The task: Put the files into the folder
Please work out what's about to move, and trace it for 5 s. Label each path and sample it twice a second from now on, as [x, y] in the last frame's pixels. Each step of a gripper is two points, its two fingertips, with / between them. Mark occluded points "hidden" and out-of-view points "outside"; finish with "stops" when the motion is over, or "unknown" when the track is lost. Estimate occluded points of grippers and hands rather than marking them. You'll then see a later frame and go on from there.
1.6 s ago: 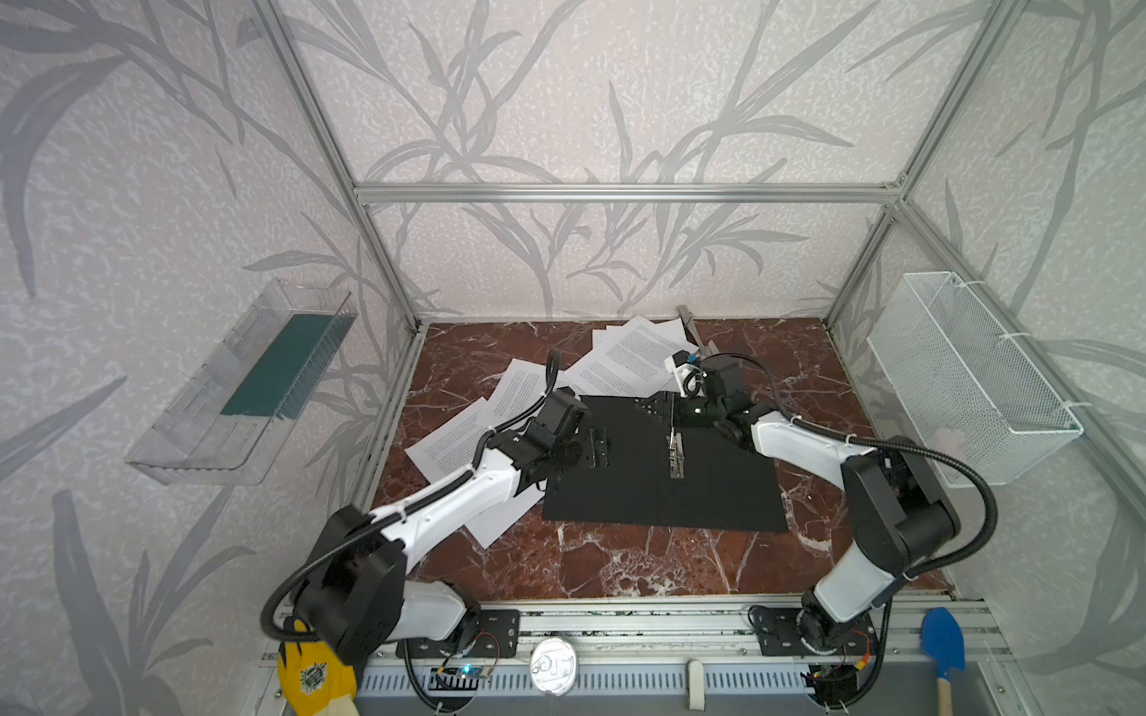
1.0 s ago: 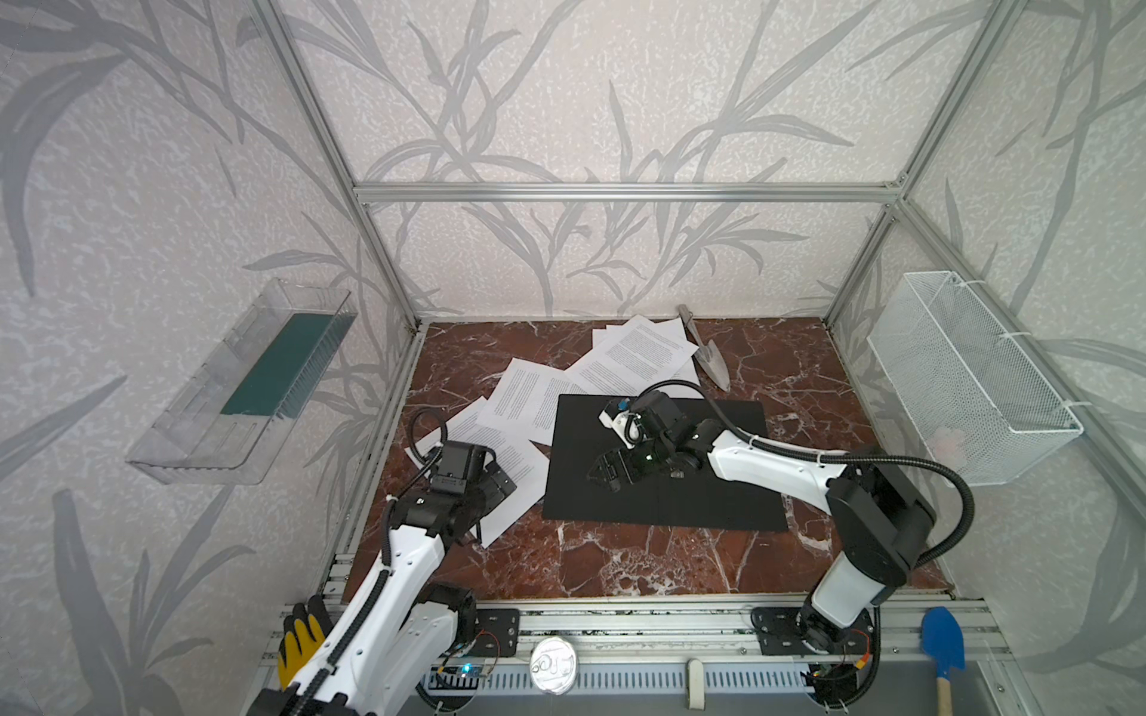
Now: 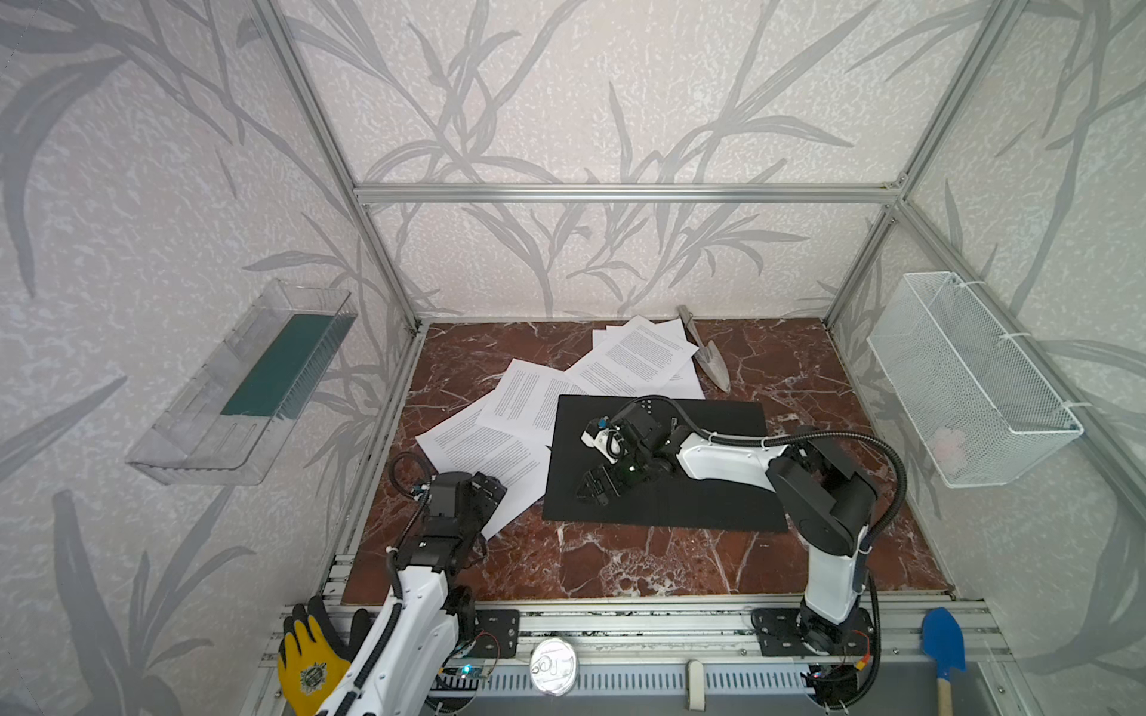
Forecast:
printed white paper sheet: [489, 458] [505, 448] [521, 439] [526, 430] [526, 430] [526, 429] [526, 425] [502, 419] [548, 429] [601, 433] [644, 432]
left gripper: [503, 496]/[483, 474] [512, 485]/[496, 465] [521, 474]/[508, 456] [530, 455]/[521, 439] [520, 466]/[515, 454] [514, 471]/[510, 462] [511, 468]/[507, 460] [500, 447]/[497, 440] [549, 414]/[545, 408] [582, 421]/[579, 415] [602, 444]/[600, 438]
right gripper: [600, 505]/[577, 492] [597, 502]/[574, 490] [595, 499]/[571, 487] [595, 498]/[571, 485] [598, 499]/[575, 486] [610, 496]/[588, 480] [629, 484]/[609, 465] [646, 475]/[626, 453] [675, 463]/[668, 430] [701, 455]/[696, 422] [724, 452]/[714, 421]

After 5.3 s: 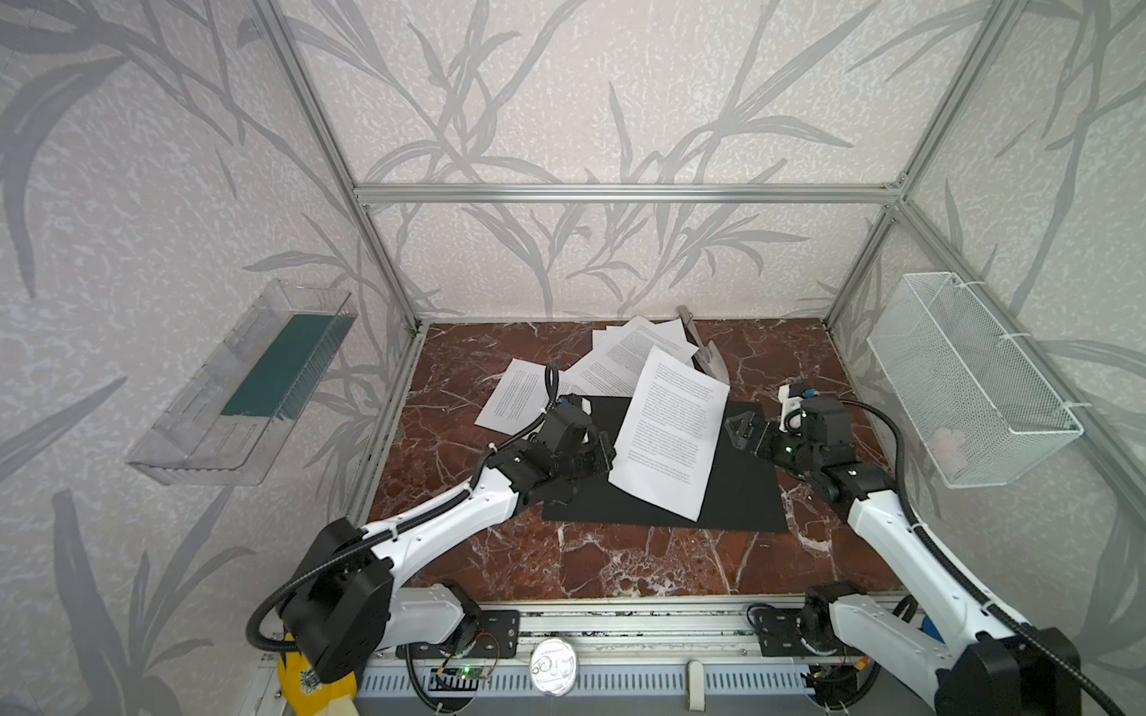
printed white paper sheet: [670, 431] [665, 450] [664, 456] [668, 455] [667, 453] [668, 453] [682, 446] [698, 444] [720, 449] stops
left gripper: [614, 458]/[612, 451] [611, 475]/[610, 469] [612, 483]/[610, 478] [616, 485]/[614, 480] [618, 485]/[616, 478] [620, 485]/[616, 474] [625, 476]/[616, 451] [607, 476]/[621, 447] stops
right gripper: [738, 449]/[725, 421] [717, 475]/[698, 453] [704, 482]/[683, 465] [705, 482]/[682, 464] [709, 479]/[689, 461] [707, 483]/[693, 469] [714, 471]/[707, 460] [732, 464]/[727, 455] [741, 462]/[738, 451] stops

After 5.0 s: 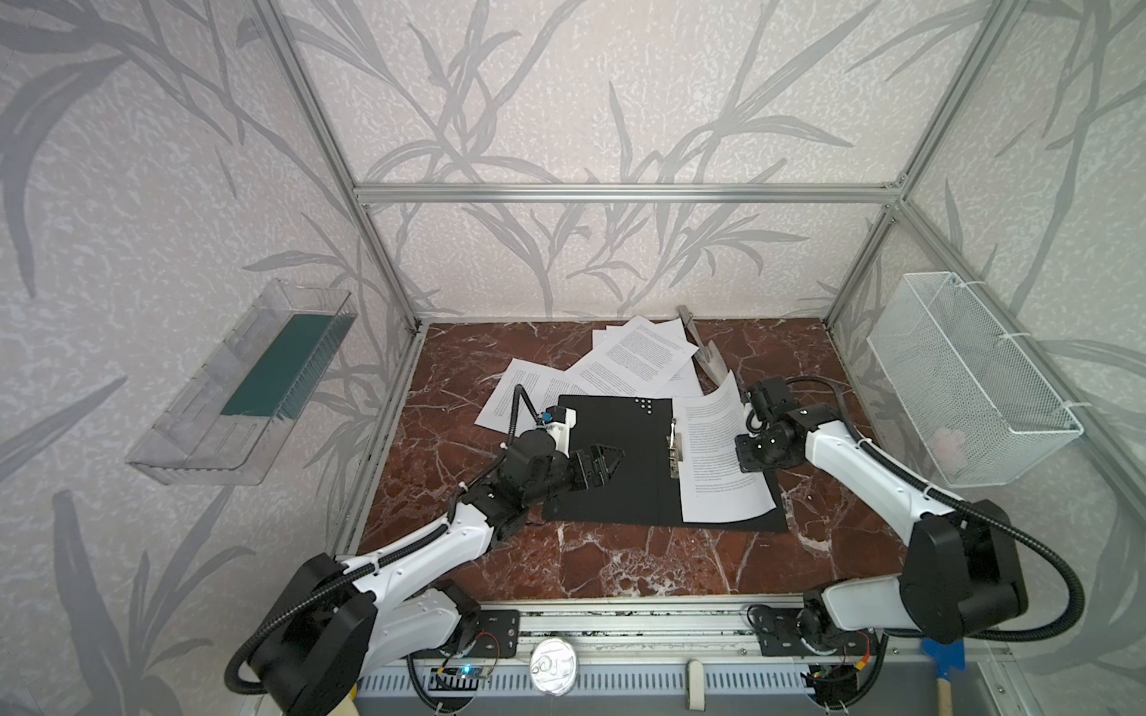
printed white paper sheet: [720, 455] [719, 456] [718, 457] [721, 459] [725, 462] [725, 462] [725, 462] [725, 462] [723, 462] [716, 470] [711, 478]
open black folder with metal clip: [661, 462] [661, 462] [661, 462] [661, 462] [661, 462] [661, 462] [661, 462] [661, 462] [659, 463] [652, 473] [647, 482]
right gripper: [741, 467]/[738, 456] [740, 468]/[737, 457] [740, 470]/[736, 458] [742, 472]/[738, 453] [741, 466]/[744, 431] [709, 465]/[711, 432] [673, 469]/[671, 439] [672, 464]/[670, 436] [670, 465]/[668, 437] [663, 476]/[659, 446] [657, 482]/[653, 450]

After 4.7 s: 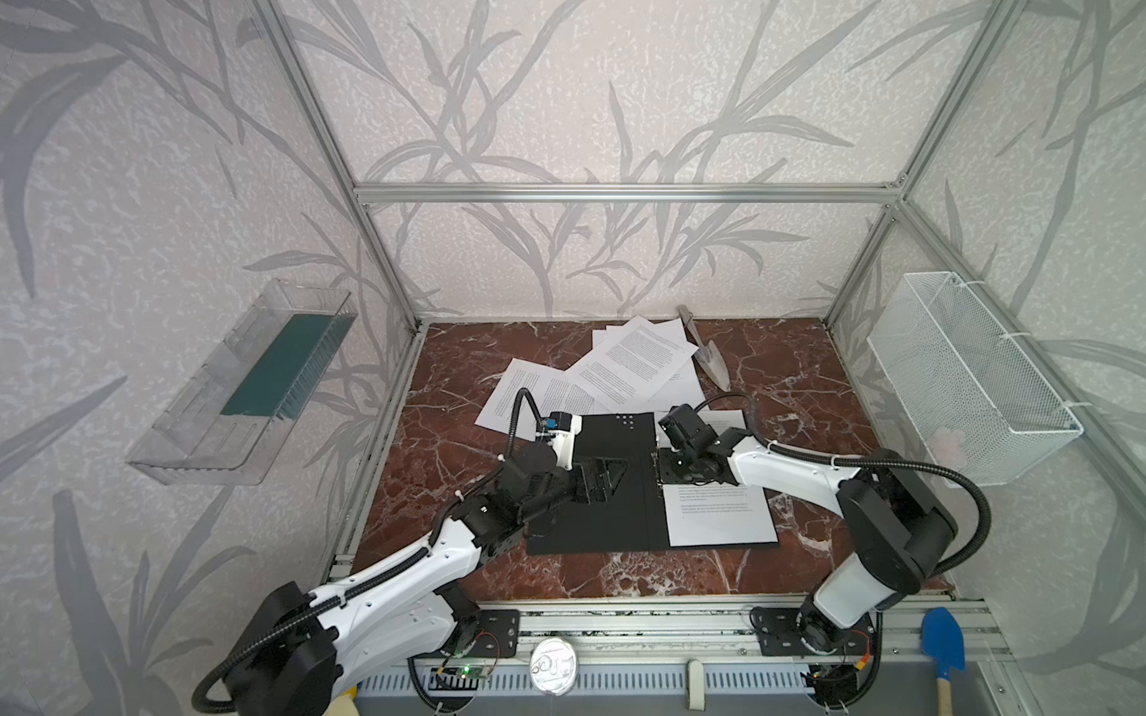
left gripper: [607, 496]/[627, 464] [605, 496]/[624, 463] [600, 489]/[616, 455] [586, 445]/[589, 414] [577, 378]/[571, 352] [568, 355]/[564, 331] [581, 361]/[574, 337] [592, 361]/[581, 339] [591, 364]/[583, 351] [587, 365]/[582, 358] [612, 348]/[607, 341]
right gripper: [659, 483]/[654, 453] [655, 481]/[653, 449] [652, 476]/[652, 442] [662, 468]/[657, 435] [680, 492]/[660, 463] [676, 493]/[654, 464] [675, 492]/[654, 464] [676, 492]/[654, 464] [678, 492]/[655, 463] [679, 491]/[656, 462] [689, 483]/[670, 454]

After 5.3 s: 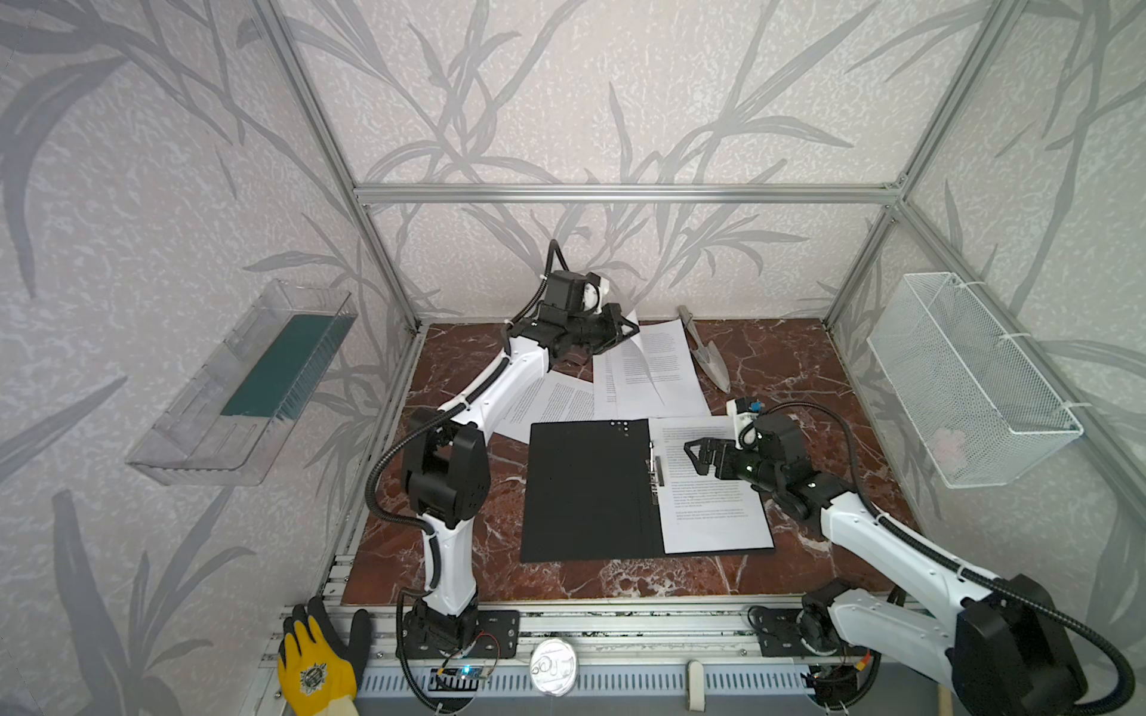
printed white paper sheet: [639, 367] [679, 381] [655, 420] [638, 439] [624, 457] [630, 464] [635, 467] [634, 467] [633, 467] [637, 466] [648, 458]
left gripper: [639, 331]/[636, 324] [686, 372]/[682, 366] [619, 433]/[617, 426] [602, 458]/[600, 451] [590, 480]/[588, 473] [603, 484]/[602, 478] [611, 485]/[609, 480] [613, 485]/[612, 480] [613, 488]/[614, 479] [610, 494]/[614, 477] [590, 510]/[600, 474]
right gripper: [700, 474]/[684, 446] [723, 471]/[710, 441] [722, 474]/[708, 444] [704, 479]/[685, 454] [686, 483]/[662, 464] [682, 482]/[658, 465] [679, 482]/[656, 465] [671, 480]/[654, 466] [666, 477]/[656, 468] [668, 474]/[662, 467] [684, 462]/[677, 454]

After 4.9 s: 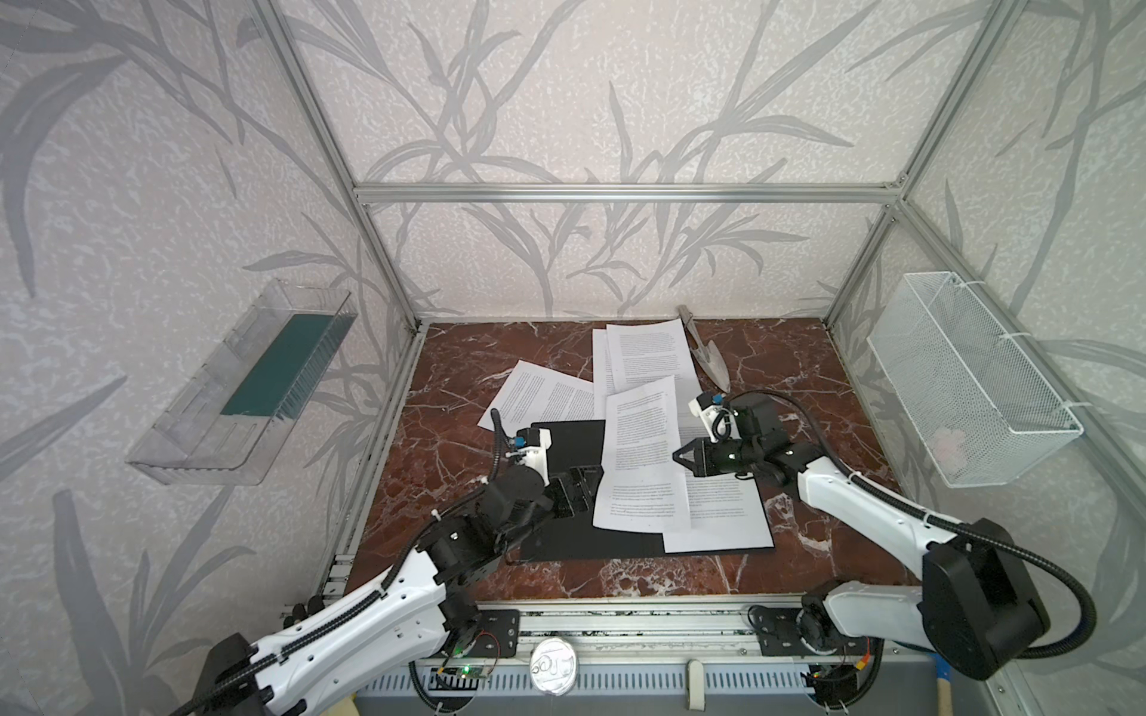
printed white paper sheet: [643, 458] [682, 456] [701, 458] [705, 463] [704, 465] [704, 468] stops
left gripper: [593, 507]/[602, 471] [575, 533]/[593, 492] stops
right gripper: [679, 462]/[671, 455] [722, 460]/[714, 449] [728, 459]/[723, 446] [727, 464]/[721, 451] [726, 469]/[719, 455] [725, 473]/[718, 459] [724, 475]/[717, 461] stops

